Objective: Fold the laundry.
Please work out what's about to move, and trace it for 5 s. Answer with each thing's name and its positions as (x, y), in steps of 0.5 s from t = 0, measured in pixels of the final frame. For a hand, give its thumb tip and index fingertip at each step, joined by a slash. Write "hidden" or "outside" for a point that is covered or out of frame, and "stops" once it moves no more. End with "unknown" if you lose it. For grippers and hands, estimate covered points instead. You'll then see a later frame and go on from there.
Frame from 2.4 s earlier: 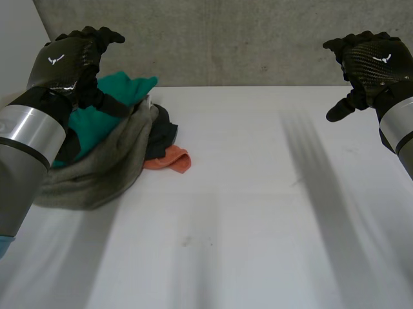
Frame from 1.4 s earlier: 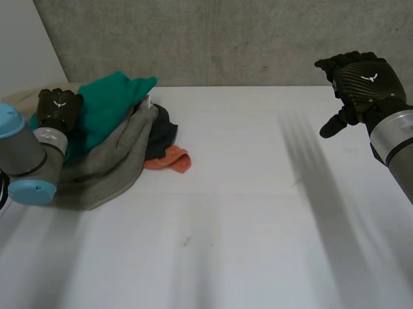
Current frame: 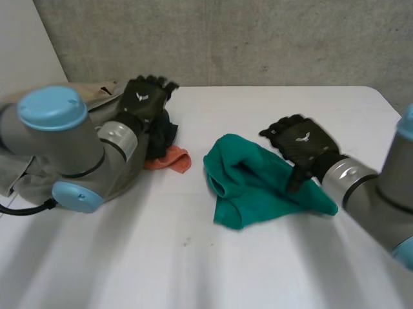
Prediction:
green towel: (259, 184) (259, 184) (259, 184) (259, 184) (259, 184) (259, 184) (260, 186) (283, 141) (278, 159) (265, 191) (258, 190)
grey towel: (77, 154) (71, 149) (65, 143) (63, 136) (62, 129) (60, 125) stops
black garment: (145, 133) (136, 130) (126, 126) (114, 125) (103, 125) (97, 128) stops
orange cloth: (165, 158) (151, 151) (137, 144) (122, 145) (108, 145) (105, 151) (107, 154) stops
left robot hand: (161, 124)/(177, 86) (152, 125)/(160, 95) (142, 126)/(142, 104) (111, 116)/(108, 92) (80, 107)/(74, 80) (141, 150)/(150, 104) (211, 178)/(226, 141) (219, 132)/(230, 100) (212, 145)/(219, 113) (210, 175)/(216, 145) (199, 183)/(206, 128)
right robot hand: (290, 189)/(261, 133) (284, 197)/(257, 144) (278, 205)/(253, 155) (279, 205)/(253, 154) (280, 204)/(254, 153) (294, 192)/(267, 138) (300, 191)/(283, 155) (335, 116)/(326, 91) (317, 107)/(303, 64) (276, 204)/(264, 143) (264, 214)/(254, 176)

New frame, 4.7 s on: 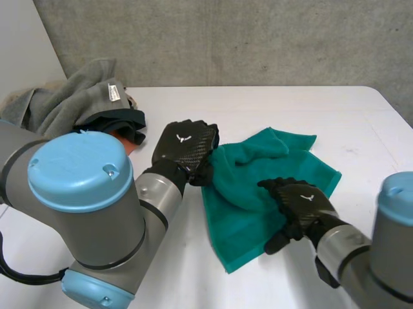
green towel: (265, 190) (253, 191) (257, 176) (262, 162) (258, 160) (242, 176) (226, 192) (230, 185) (246, 151) (251, 159) (261, 150)
left robot hand: (210, 175)/(216, 145) (192, 188)/(199, 117) (192, 169)/(198, 115) (193, 149)/(196, 112) (186, 154)/(189, 123) (166, 194)/(173, 154) (146, 235)/(157, 186) (140, 198)/(144, 176) (126, 128)/(130, 108) (150, 127)/(157, 107) (157, 156)/(169, 125)
right robot hand: (268, 250)/(259, 184) (262, 191)/(251, 171) (297, 160)/(286, 143) (332, 129)/(321, 115) (345, 126)/(332, 109) (326, 166)/(310, 137) (307, 205)/(287, 165) (303, 194)/(284, 156) (354, 120)/(342, 99) (362, 129)/(348, 113) (348, 162)/(328, 143)

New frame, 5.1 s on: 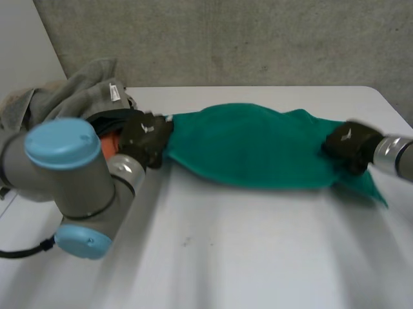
green towel: (263, 148) (268, 152) (273, 156) (277, 162) (277, 174) (277, 187) (277, 186) (289, 186) (288, 187) (281, 186) (278, 186)
left robot hand: (159, 162)/(171, 129) (152, 168)/(163, 139) (145, 174)/(155, 149) (142, 179)/(151, 156) (156, 177)/(165, 148) (169, 175)/(179, 140) (159, 170)/(173, 115) (159, 184)/(174, 123) (154, 185)/(170, 120) (145, 183)/(159, 117) (145, 186)/(158, 119)
right robot hand: (345, 169)/(325, 149) outside outside outside outside (377, 158)/(362, 127) (408, 159)/(392, 119) outside (324, 142)/(303, 115) (268, 172)/(240, 140) (275, 184)/(256, 152)

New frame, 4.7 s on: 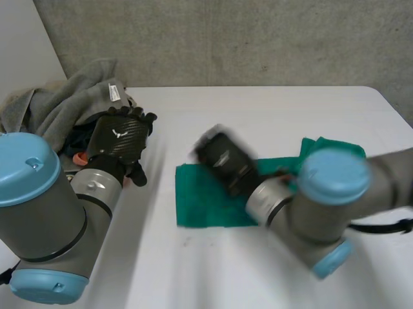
green towel: (279, 186) (277, 187) (259, 187) (244, 192) (235, 192) (223, 194) (217, 198) (219, 198) (222, 195) (225, 189) (284, 147)
left robot hand: (141, 183)/(154, 117) (148, 187)/(161, 121) (146, 174)/(156, 104) (162, 162)/(175, 91) (162, 176)/(176, 108) (158, 183)/(171, 117) (172, 202)/(179, 142) (193, 204)/(204, 142) (198, 192)/(216, 126) (202, 189)/(225, 124) (212, 173)/(241, 104)
right robot hand: (231, 192)/(198, 156) (305, 178)/(295, 149) (253, 156)/(239, 133) (236, 201)/(207, 144) (244, 196)/(216, 153) (237, 199)/(207, 161) (228, 216)/(203, 165) (258, 202)/(244, 153) (269, 191)/(259, 149) (266, 188)/(257, 158) (319, 145)/(314, 126)

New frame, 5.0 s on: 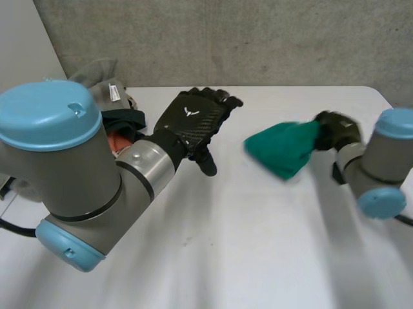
green towel: (284, 147) (382, 127) (387, 134) stops
grey towel: (59, 125) (59, 125) (59, 125) (59, 125) (62, 127) (68, 140) (68, 139) (68, 137) (158, 159) (248, 180) (248, 180)
black garment: (96, 131) (96, 131) (96, 131) (96, 131) (96, 131) (97, 134) (97, 134) (97, 134) (86, 132) (76, 129) (76, 129)
orange cloth: (107, 154) (107, 154) (107, 154) (107, 154) (108, 155) (115, 162) stops
left robot hand: (212, 173)/(241, 104) (234, 178)/(268, 106) (241, 183)/(279, 108) (84, 107)/(89, 48) (52, 93)/(56, 66) (124, 42)/(131, 27) (114, 83)/(119, 64) (105, 111)/(110, 89) (168, 140)/(184, 98) (230, 169)/(258, 106) (230, 201)/(251, 148)
right robot hand: (319, 145)/(314, 126) (409, 132)/(412, 122) outside (332, 169)/(310, 108) (332, 200)/(305, 144) (334, 198)/(307, 142) (334, 201)/(307, 145) (334, 203)/(307, 147) (343, 195)/(318, 139) (352, 187)/(329, 131) (321, 160)/(279, 120)

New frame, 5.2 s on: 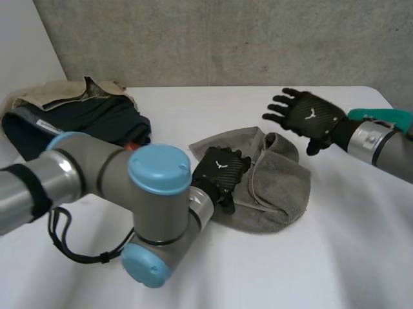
grey towel: (248, 180) (250, 179) (253, 178) (262, 173) (257, 146) (251, 116) (252, 127) (255, 141) (257, 155) (263, 161) (269, 166)
left robot hand: (230, 211)/(249, 161) (235, 210)/(249, 178) (241, 203)/(256, 172) (163, 148)/(174, 126) (152, 130)/(162, 108) (148, 117)/(156, 91) (135, 123)/(144, 95) (122, 132)/(131, 100) (109, 140)/(118, 106) (129, 168)/(140, 133) (151, 198)/(165, 161)
right robot hand: (310, 152)/(263, 117) (293, 159)/(273, 143) (303, 157)/(283, 140) (378, 129)/(350, 106) (367, 130)/(345, 105) (347, 134)/(333, 108) (348, 139)/(333, 116) (351, 145)/(333, 125) (353, 151)/(333, 133) (365, 163)/(347, 143) (378, 174)/(362, 152)

